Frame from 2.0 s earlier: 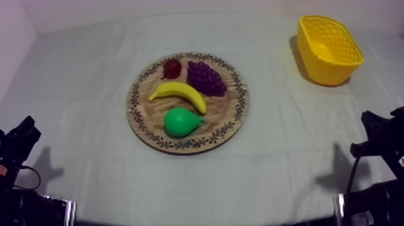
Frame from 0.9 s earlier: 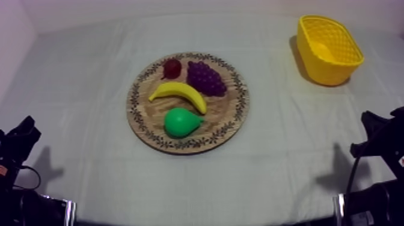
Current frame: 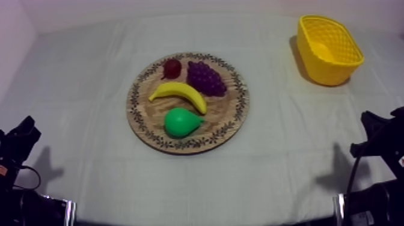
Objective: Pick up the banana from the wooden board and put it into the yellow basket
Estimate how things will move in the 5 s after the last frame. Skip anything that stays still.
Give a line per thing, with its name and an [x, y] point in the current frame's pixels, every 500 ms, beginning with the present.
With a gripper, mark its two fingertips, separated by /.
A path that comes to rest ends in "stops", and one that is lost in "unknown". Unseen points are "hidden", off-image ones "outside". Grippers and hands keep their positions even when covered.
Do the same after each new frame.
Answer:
robot's right gripper: [364, 115]/[365, 115] [365, 109]/[365, 109] [364, 70]/[364, 70] [327, 30]/[328, 29] [276, 0]/outside [228, 14]/[228, 13] [210, 35]/[216, 23] [200, 56]/[213, 21] [185, 69]/[197, 37] [175, 89]/[184, 63] [171, 97]/[179, 74]

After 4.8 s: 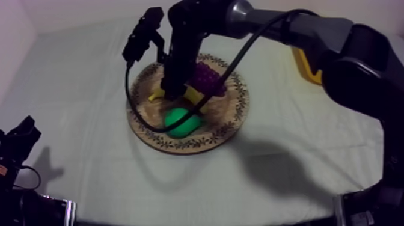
yellow banana: [180, 94] [180, 92] [181, 89] [212, 48] [255, 20] [314, 14] [333, 29] [328, 44] [324, 50] [322, 53] [322, 54]
robot's right gripper: [172, 96]/[180, 72] [172, 99]/[180, 77] [175, 88]/[179, 77] [190, 58]/[196, 46] [248, 9]/[258, 1] outside [332, 19]/[343, 19] [320, 38]/[336, 36] [331, 32]/[348, 30] [358, 37]/[359, 37] [367, 77]/[368, 77]

